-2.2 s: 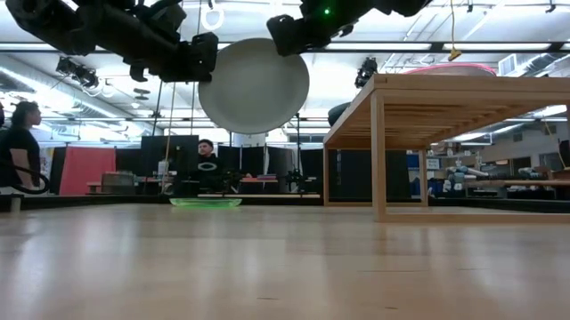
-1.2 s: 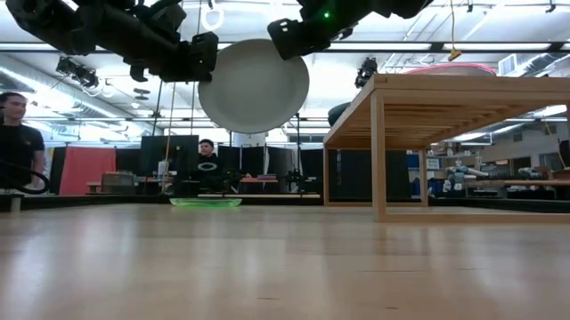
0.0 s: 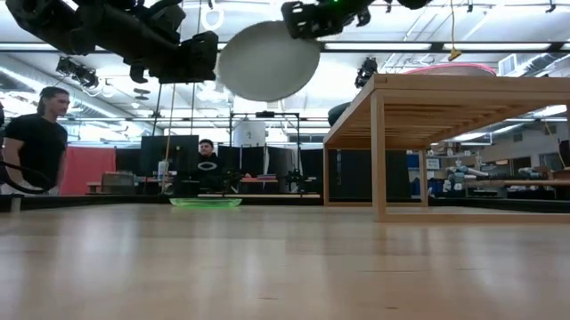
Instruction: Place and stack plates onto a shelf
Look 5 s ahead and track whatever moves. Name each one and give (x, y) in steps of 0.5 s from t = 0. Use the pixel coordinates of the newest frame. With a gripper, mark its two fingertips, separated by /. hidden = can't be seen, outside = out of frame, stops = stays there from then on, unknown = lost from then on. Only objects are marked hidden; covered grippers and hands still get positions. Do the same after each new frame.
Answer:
light gray plate: (269, 61) (317, 19) (348, 42) (364, 74) (365, 102) (364, 109) stops
robot's right gripper: (304, 38)/(305, 38) (351, 5)/(351, 5) (382, 43)/(382, 44) (399, 79)/(400, 80) (402, 103)/(403, 103) (401, 107)/(404, 108) (400, 107)/(405, 109) (400, 107)/(414, 111) (402, 109)/(418, 113) (394, 86)/(409, 92) (366, 56)/(377, 67)

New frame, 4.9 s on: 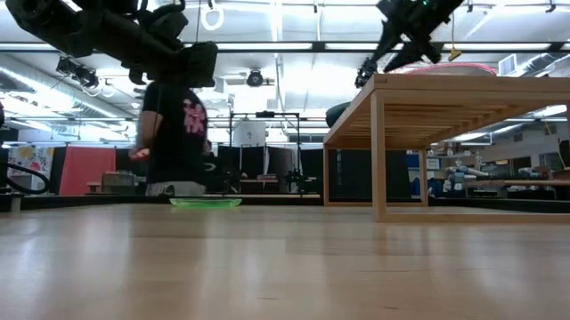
translucent green plate: (206, 203) (206, 203) (206, 203) (206, 203) (206, 203) (206, 203) (206, 203) (204, 202) (200, 199) (204, 190) (226, 156)
robot's left gripper: (202, 83)/(213, 83) (224, 93)/(232, 91) (211, 146)/(215, 146) (191, 167)/(191, 171) (191, 182)/(191, 187) (195, 197)/(195, 202) (197, 201)/(198, 206) (195, 202)/(197, 206) (195, 204)/(195, 205) (207, 185)/(207, 185) (226, 135)/(226, 135)
robot's right gripper: (373, 63)/(385, 72) (353, 33)/(361, 49) (327, 44)/(336, 60) (314, 46)/(323, 64) stops

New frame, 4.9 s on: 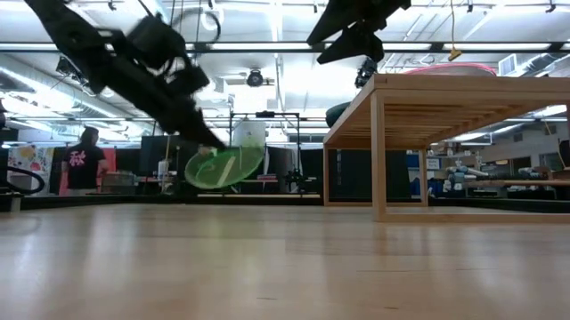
translucent green plate: (224, 165) (234, 118) (214, 82) (213, 76) (213, 76) (215, 74) (219, 69) (221, 69) (221, 71) (235, 63) (309, 22)
robot's left gripper: (223, 149)/(223, 149) (224, 105)/(224, 105) (201, 92)/(201, 92) (200, 90)/(200, 91) (200, 90)/(200, 91) (201, 90)/(200, 91) (202, 87)/(202, 88) (202, 87)/(201, 88) (203, 85)/(200, 91) (211, 82)/(207, 95) (214, 83)/(211, 95)
robot's right gripper: (311, 45)/(320, 62) (298, 34)/(309, 52) (292, 20)/(304, 37) (276, 23)/(288, 39) (251, 59)/(264, 72) (249, 65)/(262, 78) (251, 67)/(260, 76) (254, 70)/(257, 73) (255, 71)/(255, 71) (267, 62)/(268, 63) (331, 25)/(331, 25)

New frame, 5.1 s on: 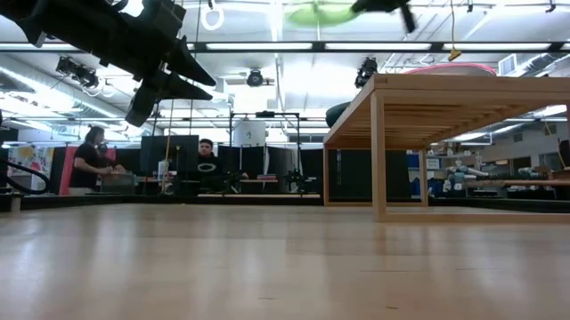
translucent green plate: (324, 13) (414, 11) (437, 52) (437, 53) (440, 59) (444, 67) stops
robot's left gripper: (214, 83)/(211, 95) (214, 83)/(211, 95) (214, 83)/(211, 95) (214, 83)/(211, 95) (214, 83)/(211, 95) (214, 83)/(211, 95) (214, 83)/(211, 95) (228, 64)/(225, 71) outside outside outside
robot's right gripper: (348, 14)/(348, 15) (434, 14)/(434, 14) (448, 50)/(448, 50) (448, 53)/(448, 53) (446, 51)/(449, 55) (442, 53)/(449, 61) (440, 54)/(448, 64) (372, 37)/(378, 50) outside outside outside

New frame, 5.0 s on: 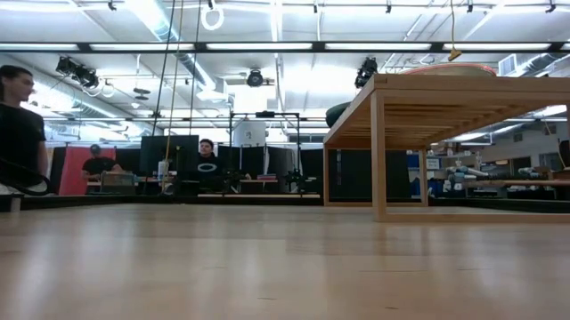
robot's left gripper: outside outside (124, 7)/outside (130, 17)/(121, 7) (149, 39)/(145, 31) (154, 68)/(150, 61) (155, 87)/(151, 81) (155, 90)/(150, 84) stops
robot's right gripper: outside outside outside outside outside outside outside outside/(461, 8) (456, 20)/(444, 34) (449, 33)/(440, 44) (438, 56)/(433, 65)

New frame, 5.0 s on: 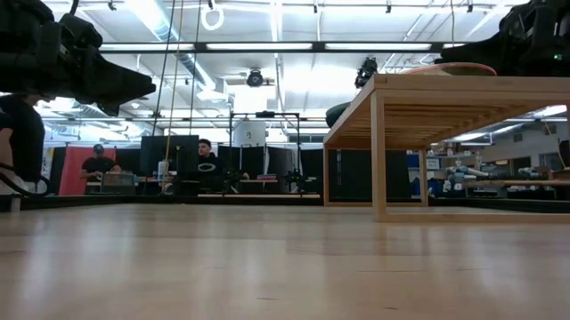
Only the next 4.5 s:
robot's left gripper: (155, 92)/(150, 86) (155, 92)/(150, 86) (155, 91)/(151, 85) (155, 91)/(151, 84) (155, 88)/(151, 82) (155, 84)/(151, 78) (155, 84)/(151, 77) (154, 78)/(150, 71) stops

